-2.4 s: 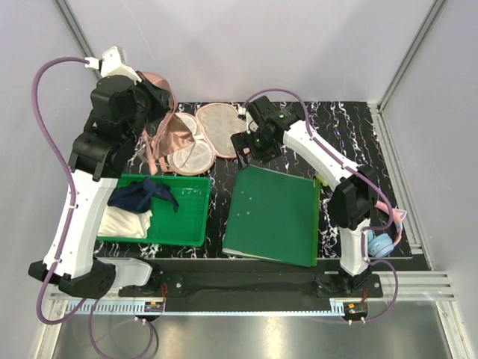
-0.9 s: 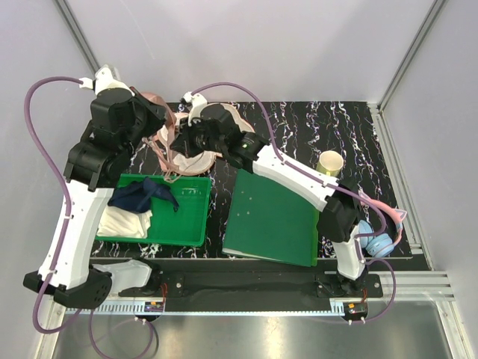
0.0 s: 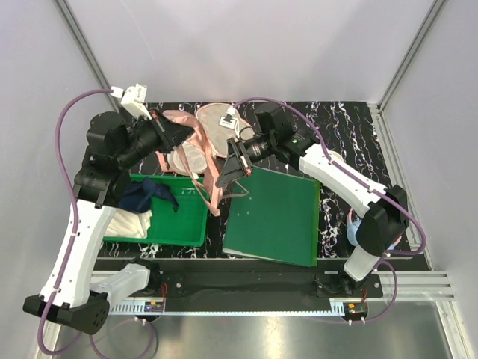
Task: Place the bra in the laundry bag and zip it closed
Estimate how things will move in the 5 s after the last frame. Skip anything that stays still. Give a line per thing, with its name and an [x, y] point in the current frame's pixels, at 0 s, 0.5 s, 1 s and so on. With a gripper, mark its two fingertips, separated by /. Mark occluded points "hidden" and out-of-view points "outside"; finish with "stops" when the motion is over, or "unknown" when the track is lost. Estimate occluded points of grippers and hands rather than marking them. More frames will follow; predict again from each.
pink satin bra: [200, 153] [211, 153] [215, 156] [223, 164] [225, 160] [225, 158] [223, 153] [221, 155] [213, 167] [214, 204] [220, 216]
robot's left gripper: [192, 127]/[192, 127] [206, 137]/[206, 137] [213, 146]/[213, 146] [221, 152]/[221, 152] [204, 149]/[215, 154] [201, 163]/[217, 179] [207, 150]/[227, 169] [223, 154]/[234, 171] [208, 155]/[208, 155] [218, 193]/[218, 193] [219, 205]/[219, 205]
robot's right gripper: [217, 185]/[217, 185] [231, 187]/[231, 187] [232, 173]/[236, 171] [226, 155]/[232, 152] [224, 147]/[224, 147] [222, 140]/[222, 140] [219, 130]/[219, 130] [218, 133]/[218, 133] [222, 141]/[230, 153] [245, 185]/[253, 173] [256, 215]/[244, 193]

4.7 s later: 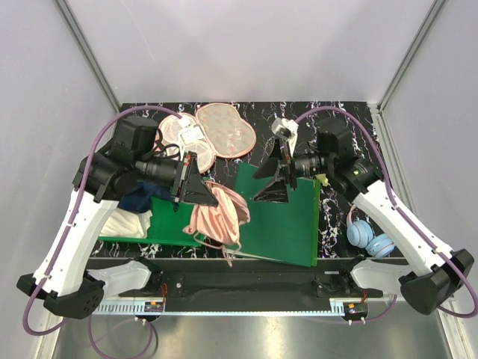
pink satin bra: [218, 213] [220, 217] [217, 210] [212, 187] [219, 149] [225, 130] [219, 138] [207, 142] stops
robot's left gripper: [219, 202]/[219, 202] [218, 205]/[218, 205] [216, 194]/[216, 194] [202, 186]/[202, 186] [193, 148]/[193, 148] [218, 131]/[218, 131] [206, 146]/[206, 146] [194, 159]/[196, 157] [187, 151]/[202, 140] [187, 119]/[201, 116] [199, 122]/[202, 121]
robot's right gripper: [253, 197]/[253, 177] [251, 219]/[237, 199] [242, 217]/[240, 215] [236, 173]/[236, 173] [246, 108]/[246, 108] [251, 82]/[251, 82] [226, 104]/[226, 103] [199, 119]/[213, 108] [226, 96]/[240, 97] [212, 147]/[222, 150] [213, 161]/[221, 164]

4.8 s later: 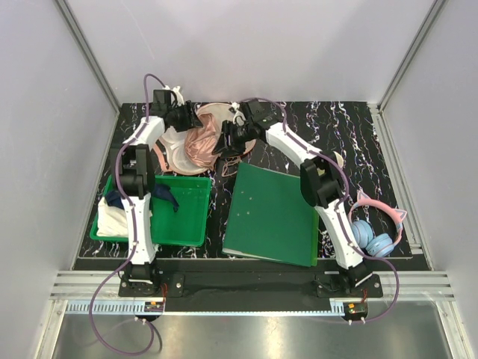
pink satin bra: [203, 142] [204, 141] [195, 141] [185, 140] stops
robot's left gripper: [194, 128]/[202, 125] [199, 122]/[200, 122] [197, 128]/[197, 128] [169, 126]/[170, 126] [165, 131]/[173, 122] [155, 128]/[167, 117] [180, 152]/[185, 148] [184, 153]/[187, 151] [185, 154]/[187, 153] [187, 152]/[189, 151] [184, 150]/[186, 149]
robot's right gripper: [213, 154]/[221, 158] [210, 157]/[216, 160] [206, 152]/[206, 152] [201, 160]/[201, 160] [198, 157]/[206, 162] [223, 146]/[242, 146] [229, 163]/[248, 159] [221, 172]/[239, 163] [228, 167]/[235, 164] [225, 147]/[225, 147] [216, 118]/[216, 118]

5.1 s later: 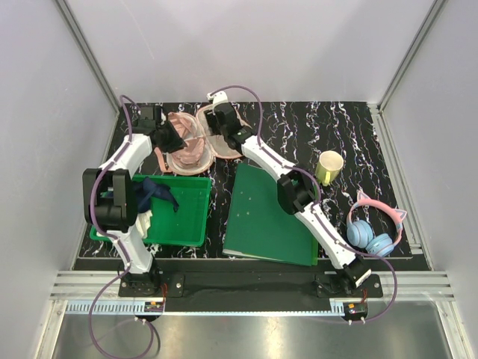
peach patterned mesh laundry bag: [206, 138] [206, 138] [206, 138] [206, 138] [205, 138] [196, 139] [191, 139] [189, 140] [183, 142] stops
robot's left gripper: [183, 147]/[186, 145] [184, 150]/[187, 147] [188, 146]/[194, 143] [187, 148]/[196, 143] [195, 136]/[208, 125] [190, 124]/[202, 108] [191, 126]/[202, 111] [194, 128]/[194, 128] [174, 141]/[174, 141] [155, 159]/[164, 156] [145, 150]/[162, 143]
robot's right gripper: [212, 124]/[224, 120] [222, 124]/[243, 121] [248, 134]/[260, 136] [252, 144]/[256, 144] [255, 141]/[255, 141] [217, 129]/[217, 129] [208, 133]/[208, 133] [200, 145]/[200, 145] [192, 147]/[204, 144] [198, 147]/[213, 147] [197, 148]/[212, 149]

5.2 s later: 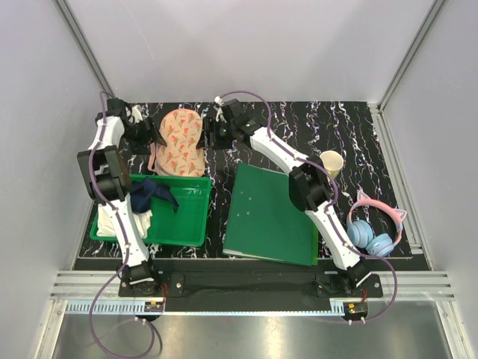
peach patterned mesh laundry bag: [181, 143] [209, 141] [223, 141] [221, 140] [217, 138] [214, 136] [215, 136] [216, 135] [217, 132] [218, 129] [220, 126]
robot's left gripper: [152, 153]/[166, 145] [186, 152]/[199, 143] [201, 144]/[216, 136] [198, 132]/[212, 127] [208, 139]/[209, 139] [199, 141]/[199, 141] [190, 143]/[201, 138] [188, 154]/[201, 144] [193, 160]/[200, 153] [195, 139]/[197, 139] [185, 141]/[199, 136]
robot's right gripper: [198, 148]/[212, 149] [215, 152]/[230, 154] [238, 147]/[254, 150] [237, 146]/[253, 149] [239, 144]/[254, 148] [233, 150]/[247, 156] [225, 147]/[236, 154] [224, 145]/[234, 153] [224, 144]/[232, 152] [220, 150]/[227, 156] [219, 151]/[222, 155]

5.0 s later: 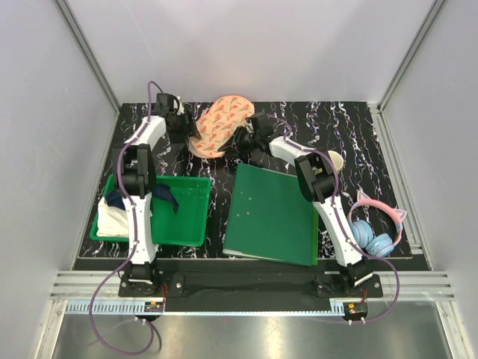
robot's left gripper: [185, 141]/[199, 136] [179, 132]/[194, 124] [188, 153]/[200, 142] [191, 149]/[194, 146] [191, 144]/[192, 142] [185, 150]/[195, 139] [187, 141]/[195, 137] [204, 153]/[214, 151] [206, 152]/[213, 150] [207, 150]/[211, 148] [205, 145]/[205, 145]
robot's right gripper: [219, 151]/[222, 155] [213, 143]/[217, 150] [216, 148]/[224, 159] [222, 139]/[228, 147] [222, 144]/[230, 153] [221, 144]/[222, 145] [220, 142]/[220, 143] stops

